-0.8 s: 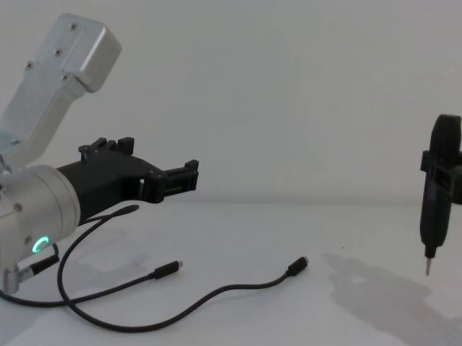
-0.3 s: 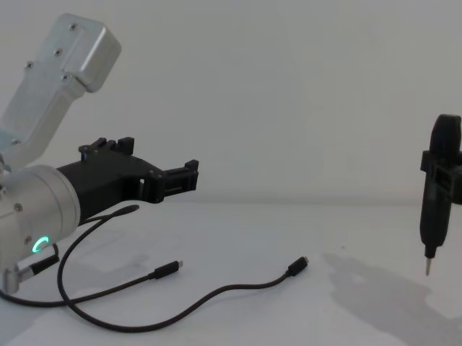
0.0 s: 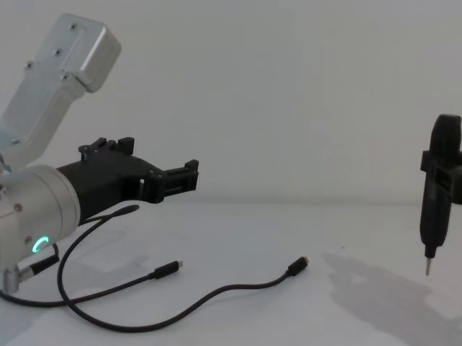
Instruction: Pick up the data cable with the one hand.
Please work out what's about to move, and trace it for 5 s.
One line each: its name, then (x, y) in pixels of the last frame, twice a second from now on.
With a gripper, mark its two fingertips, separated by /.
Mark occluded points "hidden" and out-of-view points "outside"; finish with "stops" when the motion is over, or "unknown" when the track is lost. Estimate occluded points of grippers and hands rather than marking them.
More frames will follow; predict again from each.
left gripper: (194, 169)/(129, 145) (194, 169)/(129, 145) (194, 169)/(129, 145) (194, 169)/(129, 145) (194, 169)/(129, 145) (199, 170)/(135, 146) (218, 185)/(159, 161) (238, 218)/(185, 192) (247, 258)/(200, 227) (254, 279)/(209, 246) (257, 291)/(213, 257)
right gripper: (424, 161)/(453, 159) (424, 161)/(453, 159) (424, 161)/(453, 159) (424, 161)/(453, 159) (424, 161)/(453, 159) (421, 159)/(451, 157) (400, 145)/(431, 143) (371, 135)/(401, 133) (343, 132)/(372, 130) (325, 128)/(353, 126) (314, 131)/(342, 129)

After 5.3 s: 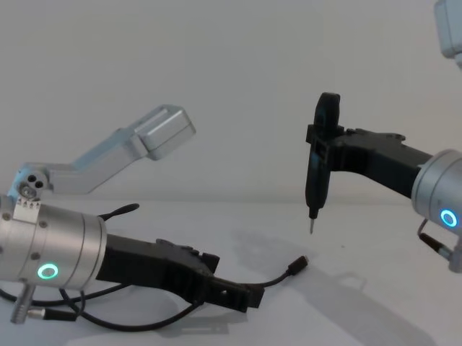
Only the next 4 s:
left gripper: (258, 297)/(214, 264) (259, 298)/(216, 265) (258, 298)/(217, 266) (250, 292)/(225, 271) (239, 286)/(232, 277) (235, 283)/(233, 278) stops
right gripper: (310, 135)/(337, 133) (305, 141)/(333, 140) (310, 148)/(337, 147) (322, 154)/(349, 154) (327, 163)/(355, 163) (321, 162)/(349, 162) (311, 162)/(338, 162) (307, 162)/(334, 162) (305, 161)/(333, 161)

